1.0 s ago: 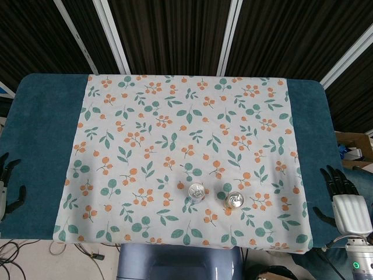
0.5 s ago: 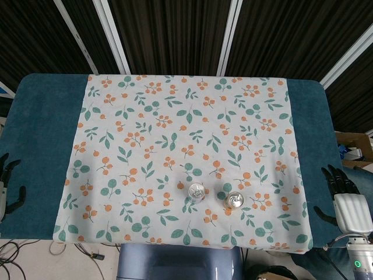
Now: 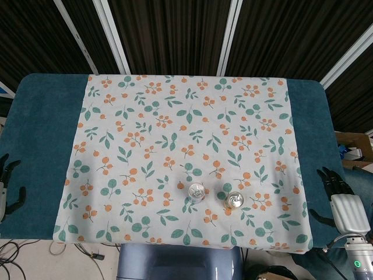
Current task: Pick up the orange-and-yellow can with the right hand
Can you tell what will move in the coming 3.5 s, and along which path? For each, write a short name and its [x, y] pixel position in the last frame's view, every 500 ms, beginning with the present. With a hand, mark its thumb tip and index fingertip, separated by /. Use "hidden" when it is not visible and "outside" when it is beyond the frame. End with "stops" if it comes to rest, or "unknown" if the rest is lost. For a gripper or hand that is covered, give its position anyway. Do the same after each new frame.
orange-and-yellow can: [234, 201] [234, 201] [234, 201] [234, 201] [234, 201] [234, 202] [239, 196] [252, 178]
right robot hand: [310, 210]/[317, 170] [290, 219]/[292, 177] [262, 214]/[259, 173] [239, 213]/[232, 176] [231, 212]/[223, 182] [231, 211]/[224, 189] [236, 204]/[231, 187] [249, 186]/[245, 169]

